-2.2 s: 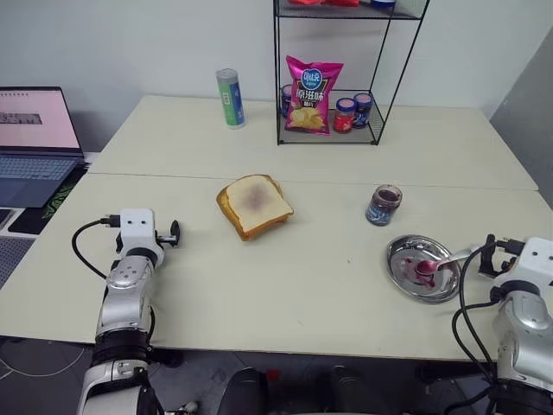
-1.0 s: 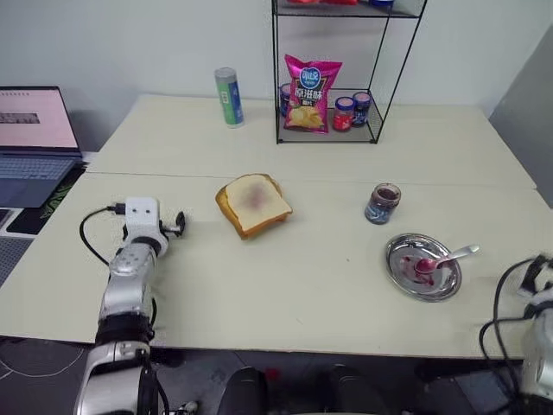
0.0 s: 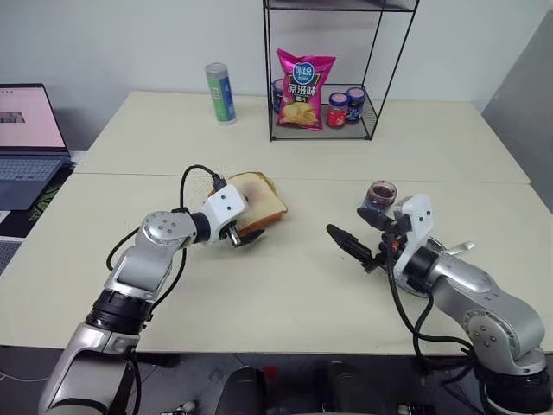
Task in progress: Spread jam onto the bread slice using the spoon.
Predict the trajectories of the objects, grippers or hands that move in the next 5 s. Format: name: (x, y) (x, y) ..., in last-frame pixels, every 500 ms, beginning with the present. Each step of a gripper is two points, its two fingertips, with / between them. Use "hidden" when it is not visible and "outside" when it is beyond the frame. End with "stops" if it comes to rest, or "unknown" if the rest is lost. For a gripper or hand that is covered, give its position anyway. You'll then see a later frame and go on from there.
white bread slice: (257, 204) (257, 193) (264, 186) (314, 214) (304, 219) (293, 224) (279, 215) (272, 204) (274, 198) (302, 223) (329, 259)
golden toast slice: (253, 208) (255, 201) (264, 194) (312, 219) (303, 223) (295, 227) (282, 217) (282, 207) stops
left gripper: (242, 199)/(265, 230) (248, 196)/(268, 213) (267, 191)/(272, 199) (317, 221)/(320, 231) (305, 227)/(306, 234) (293, 232)/(293, 237) (275, 220)/(277, 230) (266, 203)/(274, 223) (273, 201)/(279, 213) (300, 227)/(302, 233) (321, 263)/(319, 269)
right gripper: (327, 227)/(357, 209) (319, 229)/(350, 210) (318, 232)/(346, 212) (366, 214)/(397, 202) (369, 212)/(399, 201) (371, 211)/(401, 201) (367, 208)/(397, 197) (366, 208)/(397, 198) (366, 207)/(397, 197) (378, 208)/(409, 198) (408, 222)/(442, 217)

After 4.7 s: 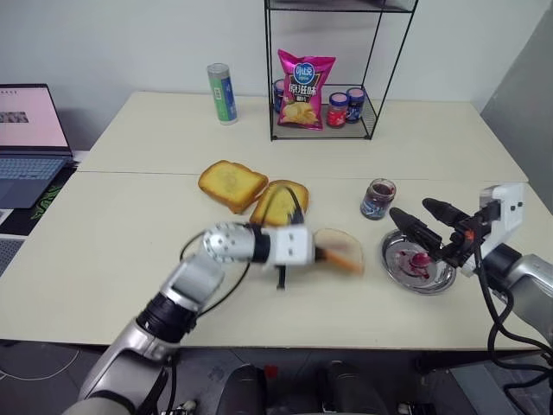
white bread slice: (329, 251) (329, 265) stops
metal spoon: (443, 259) (443, 259) (443, 259) (443, 259) (443, 259) (443, 257) (448, 252) (430, 211) (413, 169) (400, 176) (404, 173)
left gripper: (326, 251)/(326, 257) (318, 271)/(315, 277) (304, 251)/(299, 275) (334, 231)/(340, 272) (353, 224)/(364, 268) (354, 222)/(366, 265) (357, 218)/(369, 261) (346, 198)/(363, 236) (334, 177)/(358, 210) (328, 175)/(351, 208) (324, 173)/(346, 205)
right gripper: (390, 210)/(423, 201) (420, 230)/(454, 228) (459, 248)/(489, 260) (464, 243)/(472, 250) (461, 239)/(464, 245) (460, 238)/(463, 243) (464, 232)/(467, 237) (442, 186)/(446, 190) (420, 141)/(425, 144) (403, 150)/(409, 151) (413, 146)/(418, 148)

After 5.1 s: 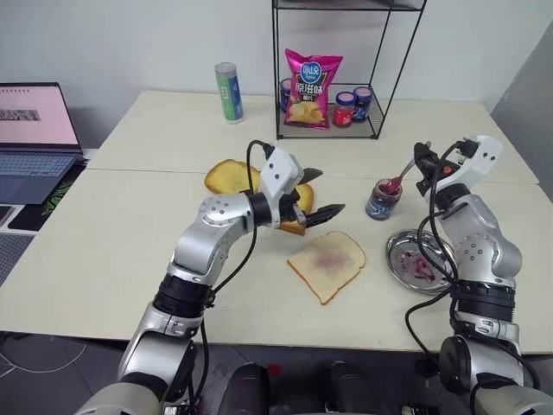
metal spoon: (405, 171) (404, 175) (400, 176) (402, 176) (405, 176) (417, 171) (403, 161) (339, 218) (329, 235) (322, 238) (331, 241)
left gripper: (323, 172)/(346, 205) (322, 170)/(345, 203) (318, 170)/(340, 202) (316, 169)/(339, 201) (316, 169)/(339, 201) (316, 169)/(339, 201) (311, 188)/(328, 225) (271, 238)/(280, 278) (272, 244)/(282, 285) (275, 245)/(286, 286) (276, 244)/(288, 284)
right gripper: (416, 144)/(422, 147) (418, 149)/(423, 150) (409, 152)/(414, 154) (414, 154)/(419, 156) (424, 155)/(429, 157) (441, 154)/(446, 155) (427, 138)/(432, 139) (340, 185)/(346, 186) (323, 207)/(328, 206) (321, 211)/(326, 209) (334, 214)/(339, 214)

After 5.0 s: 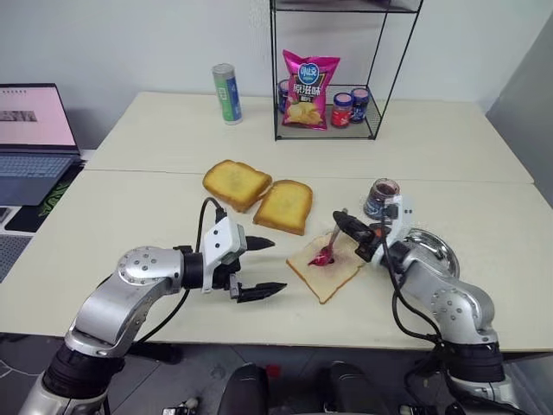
metal spoon: (331, 241) (353, 227) (326, 242) (338, 238) (351, 234) (355, 226) (326, 239) (339, 243) (365, 237) (384, 210) (459, 233)
left gripper: (276, 244)/(288, 284) (278, 239)/(289, 279) (278, 240)/(289, 280) (279, 239)/(290, 279) (279, 237)/(291, 277) (282, 234)/(292, 275) (280, 238)/(290, 279) (280, 238)/(291, 279) (282, 235)/(292, 276) (304, 221)/(311, 266) (373, 216)/(374, 261)
right gripper: (334, 214)/(339, 214) (355, 199)/(360, 199) (328, 214)/(334, 214) (341, 211)/(346, 210) (354, 208)/(359, 206) (360, 199)/(365, 198) (330, 213)/(335, 212) (344, 219)/(349, 218) (370, 214)/(375, 214) (395, 183)/(400, 182) (476, 209)/(481, 209)

